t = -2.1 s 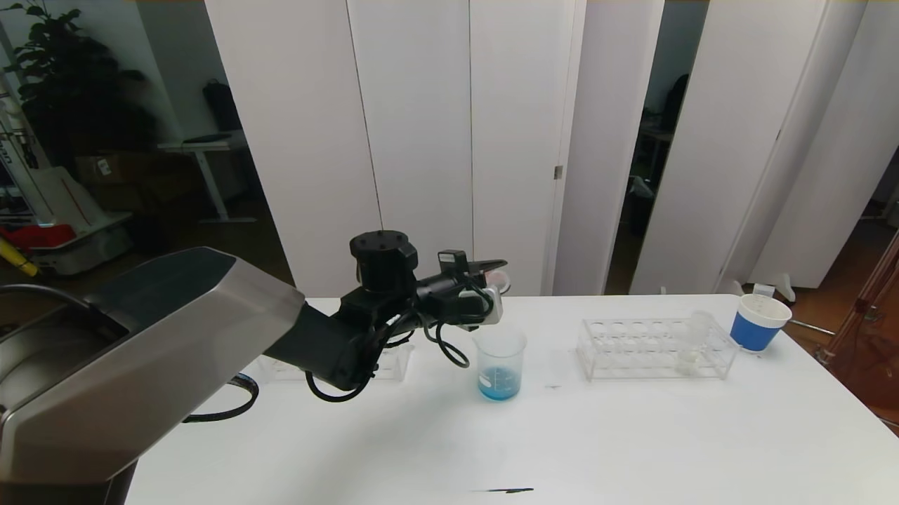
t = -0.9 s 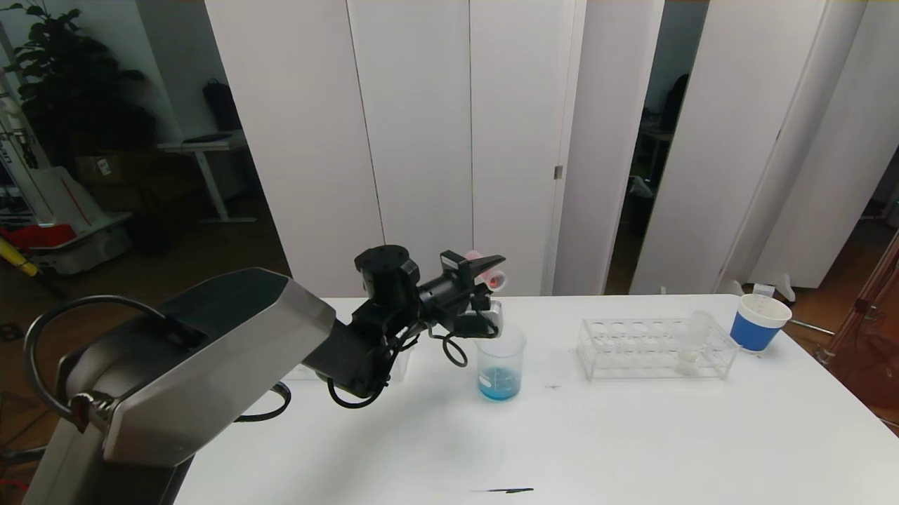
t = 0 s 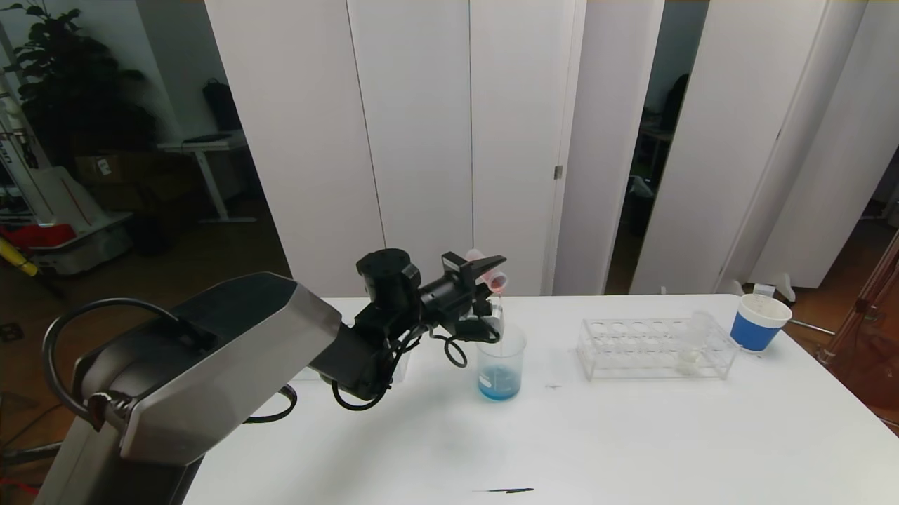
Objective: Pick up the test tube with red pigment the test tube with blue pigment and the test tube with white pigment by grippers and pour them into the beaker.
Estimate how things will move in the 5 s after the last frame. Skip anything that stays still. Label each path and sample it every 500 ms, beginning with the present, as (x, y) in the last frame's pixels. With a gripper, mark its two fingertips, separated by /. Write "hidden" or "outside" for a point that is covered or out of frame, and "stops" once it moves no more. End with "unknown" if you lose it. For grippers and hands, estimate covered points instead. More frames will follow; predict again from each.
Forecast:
test tube with red pigment: (485, 268) (483, 263) (483, 260) (473, 248) (462, 236) (442, 232) (386, 258) (329, 284) (299, 291) (225, 254) (163, 237)
left gripper: (507, 258)/(497, 285) (506, 252)/(495, 281) (506, 248)/(493, 279) (488, 229)/(485, 259) (470, 209)/(477, 238) (443, 200)/(460, 226) (383, 234)/(406, 250) (324, 268)/(352, 274) (291, 275)/(323, 278) (224, 240)/(255, 239) (167, 225)/(196, 223)

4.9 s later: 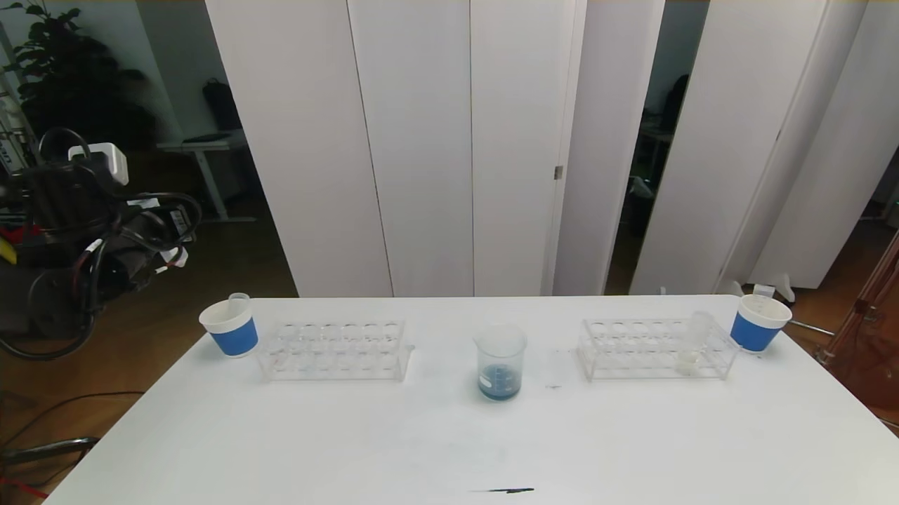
test tube with red pigment: (160, 233) (181, 266) (201, 299) (211, 310) (216, 316) stops
left gripper: (164, 220)/(194, 219) (182, 255)/(208, 251) (198, 288)/(222, 281) (206, 298)/(232, 289) (205, 302)/(230, 290) (196, 286)/(230, 275) (184, 268)/(224, 257) (163, 251)/(209, 240) (124, 264)/(189, 257) (32, 340)/(137, 341) (7, 498)/(93, 473)

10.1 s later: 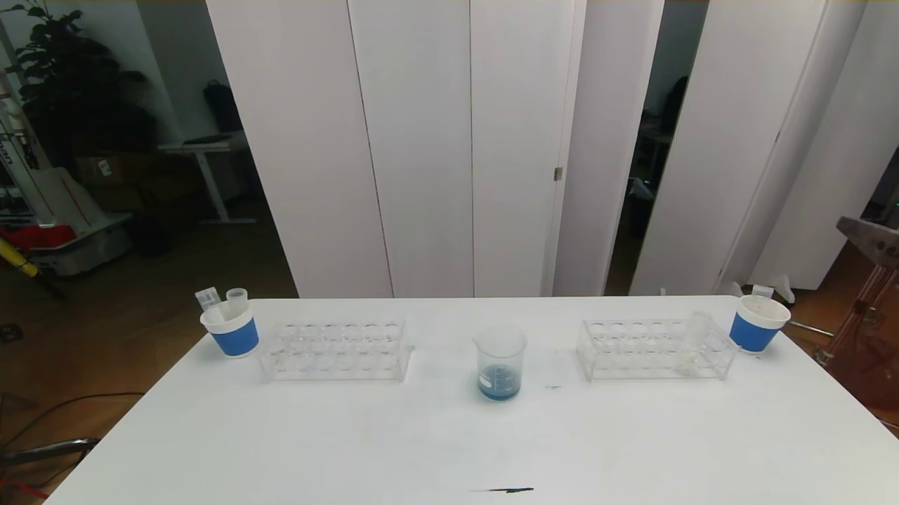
test tube with white pigment: (692, 344) (692, 344) (692, 344) (692, 344) (692, 344) (692, 344) (692, 344) (694, 344) (698, 342) (699, 335) (677, 293)
right gripper: (839, 222)/(896, 229) (787, 271)/(854, 278) (736, 320)/(812, 327) (699, 327)/(772, 333) (677, 320)/(744, 325) (665, 318)/(729, 322) (659, 317)/(721, 319) (668, 315)/(713, 318) (678, 315)/(706, 316) (680, 306)/(706, 309) (657, 266)/(682, 267)

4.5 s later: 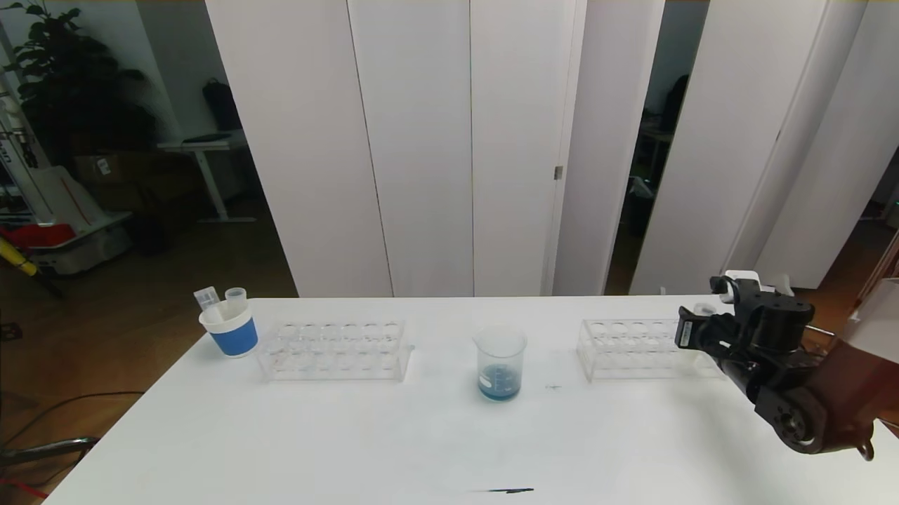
test tube with white pigment: (701, 338) (679, 295) (657, 253) (631, 225) (592, 254) (567, 257) (542, 260) (533, 264) (523, 268) (517, 261) (515, 259)
right gripper: (681, 309)/(708, 311) (658, 269)/(683, 270) (635, 229)/(659, 228) (607, 205)/(628, 201) (561, 237)/(578, 226) (535, 248)/(548, 231) (508, 258)/(518, 236) (504, 271)/(509, 246) (496, 278)/(499, 254) (490, 273)/(492, 252) (490, 270)/(490, 251)

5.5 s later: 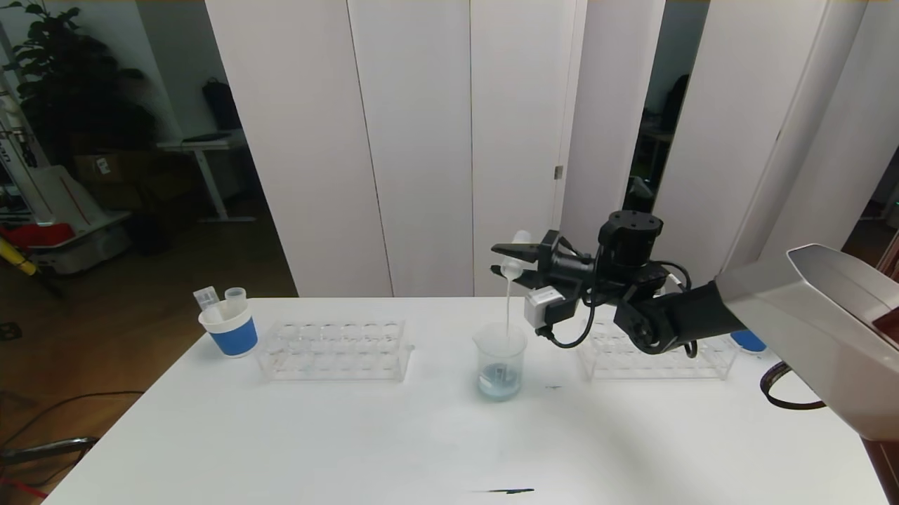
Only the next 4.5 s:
test tube with white pigment: (515, 257) (513, 251) (513, 241) (539, 208) (565, 175) (598, 173) (633, 220) (673, 259) (740, 241) (807, 223)
right gripper: (490, 268)/(492, 248) (487, 264)/(488, 245) (488, 256)/(488, 236) (514, 219)/(512, 199) (540, 182)/(536, 162) (575, 166)/(584, 154) (615, 197)/(642, 197) (658, 237)/(686, 239) (721, 225)/(749, 227) (785, 213)/(813, 214)

